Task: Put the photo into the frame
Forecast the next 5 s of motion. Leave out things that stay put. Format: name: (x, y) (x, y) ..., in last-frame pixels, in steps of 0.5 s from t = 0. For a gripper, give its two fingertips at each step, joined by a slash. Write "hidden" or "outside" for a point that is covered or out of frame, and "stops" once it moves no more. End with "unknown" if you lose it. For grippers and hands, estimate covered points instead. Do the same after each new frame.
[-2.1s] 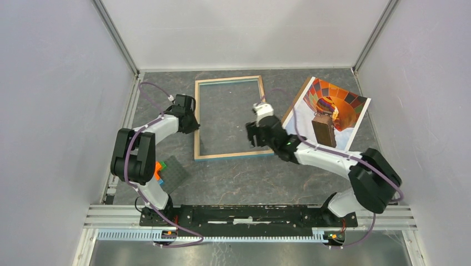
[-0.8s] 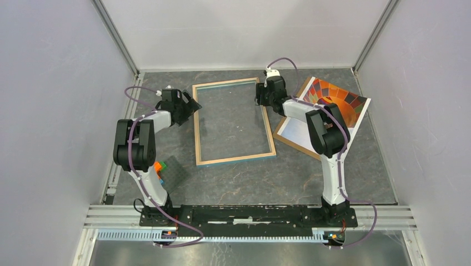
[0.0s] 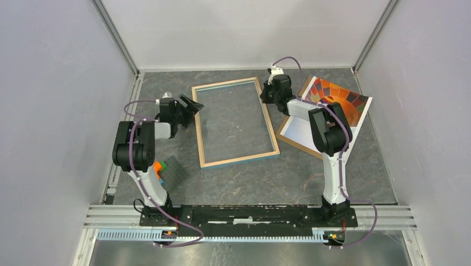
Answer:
wooden picture frame: (233, 121) (235, 123) (235, 123) (237, 124) (233, 128) (240, 129) (245, 130) stops
clear plastic sheet: (233, 121) (235, 123) (235, 123) (237, 124) (233, 128) (240, 129) (245, 130) stops
robot's left gripper: (195, 118)/(203, 106) (194, 130)/(203, 116) (197, 135)/(207, 123) (203, 141)/(216, 130) (206, 155)/(220, 145) (222, 163)/(238, 154) (234, 166)/(251, 159) (230, 141)/(248, 138) (239, 141)/(257, 138) (239, 148)/(257, 147) (244, 148)/(261, 148)
robot's right gripper: (261, 96)/(261, 96) (259, 95)/(268, 94) (274, 135)/(287, 133) (267, 136)/(279, 134) (265, 126)/(277, 125) (270, 111)/(283, 111) (274, 110)/(287, 110) (286, 127)/(303, 127) (288, 151)/(298, 154) (290, 146)/(297, 151) (290, 144)/(294, 152)

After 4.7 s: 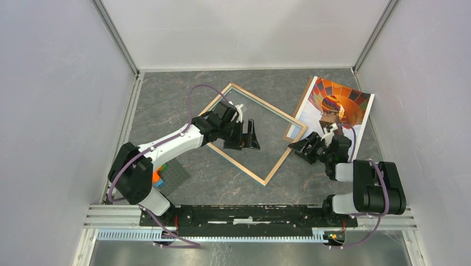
wooden picture frame: (247, 131) (246, 130) (245, 130) (245, 128) (243, 127) (243, 127) (243, 123) (244, 118) stops
clear plastic sheet: (247, 131) (246, 130) (245, 130) (245, 128) (243, 127) (243, 127) (243, 123) (244, 118) stops
robot's left gripper: (242, 149)/(259, 148) (247, 151)/(263, 152) (259, 156)/(278, 164) (263, 156)/(281, 169) (267, 146)/(280, 163) (268, 143)/(273, 160) (264, 147)/(266, 154) (263, 139)/(266, 144) stops
robot's right gripper: (289, 145)/(295, 151) (290, 143)/(293, 150) (289, 143)/(289, 145) (288, 141)/(289, 143) (287, 140)/(287, 142) (286, 140)/(286, 142) (286, 139)/(286, 141) (285, 127)/(287, 138) (284, 121)/(285, 130) (290, 122)/(290, 130) (283, 124)/(282, 129)

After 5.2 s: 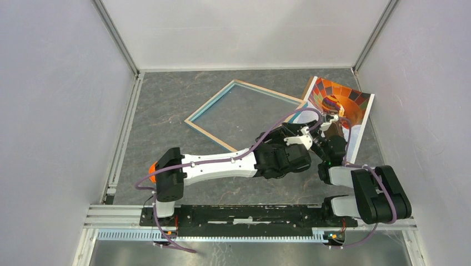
wooden picture frame: (244, 117) (244, 117) (243, 116) (242, 116) (240, 116) (242, 113) (238, 113) (236, 115) stops
clear plastic sheet: (244, 117) (244, 117) (243, 116) (242, 116) (240, 116) (242, 113) (238, 113) (236, 115) stops
robot's left gripper: (263, 134)/(272, 146) (255, 124)/(276, 137) (238, 130)/(256, 129) (220, 155)/(228, 141) (231, 148)/(231, 132) (239, 136)/(234, 124) (235, 133)/(230, 125) (234, 139)/(231, 131) (235, 138)/(232, 131) (237, 133)/(233, 127) (237, 133)/(233, 127)
robot's right gripper: (282, 124)/(282, 125) (282, 126)/(281, 127) (281, 123)/(280, 127) (280, 122)/(279, 127) (278, 124)/(277, 128) (277, 124)/(276, 128) (276, 132)/(276, 137) (274, 151)/(282, 155) (267, 145)/(279, 132) (257, 145)/(263, 133) (249, 150)/(252, 140)

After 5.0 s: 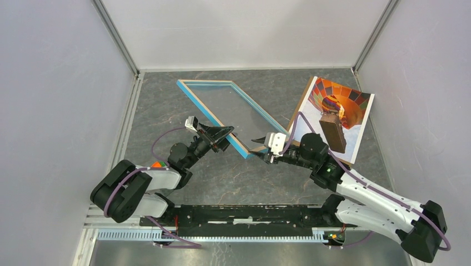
wooden picture frame: (234, 113) (235, 114) (235, 115) (235, 117) (233, 120) (230, 122) (227, 122) (223, 121) (225, 122) (229, 126) (232, 129)
clear plastic sheet: (234, 113) (235, 114) (235, 115) (235, 117) (233, 120) (231, 120) (229, 118) (229, 116) (236, 113) (244, 108) (239, 106)
robot's left gripper: (237, 133)/(233, 127) (237, 134)/(234, 128) (237, 135)/(234, 129) (235, 137)/(233, 130) (229, 145)/(228, 132) (217, 150)/(217, 135) (207, 146)/(208, 130) (203, 146)/(204, 130) (200, 145)/(205, 130) (211, 161)/(219, 147) (184, 141)/(198, 128)
robot's right gripper: (249, 150)/(251, 141) (244, 151)/(247, 143) (251, 148)/(254, 141) (248, 146)/(248, 145) (242, 149)/(242, 149) (243, 160)/(243, 160) (251, 160)/(251, 160) (273, 129)/(273, 129) (300, 111)/(300, 111) (271, 80)/(271, 80) (242, 83)/(242, 83)

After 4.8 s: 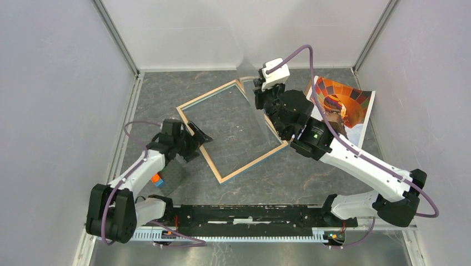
clear plastic sheet: (249, 105) (224, 110) (221, 118) (230, 125) (231, 126) stops
robot's left gripper: (199, 154)/(211, 140) (161, 112)/(178, 101) (167, 123)/(187, 113) (182, 123)/(205, 120) stops
robot's right gripper: (255, 78)/(255, 78) (229, 82)/(229, 82) (251, 108)/(251, 108) (266, 120)/(266, 120) (267, 126)/(267, 126) (269, 129)/(269, 129) (269, 132)/(269, 132) stops

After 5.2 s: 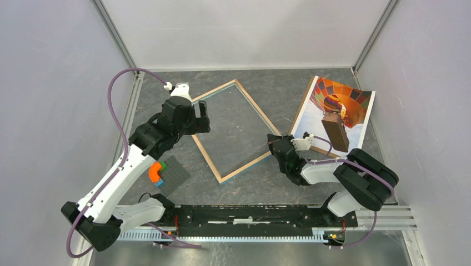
robot's left gripper: (185, 122)/(208, 120) (185, 122)/(208, 120) (184, 122)/(207, 120) (184, 123)/(207, 121) (184, 123)/(207, 122) (216, 137)/(234, 139) (235, 149)/(250, 150) (237, 150)/(252, 150) stops
robot's right gripper: (269, 134)/(269, 134) (268, 131)/(273, 140) (261, 127)/(270, 142) (261, 132)/(273, 147) (271, 134)/(288, 144) (301, 127)/(321, 129) (349, 135)/(366, 147) (348, 142)/(360, 154) (346, 141)/(355, 152) (346, 137)/(353, 146) (341, 139)/(346, 148)

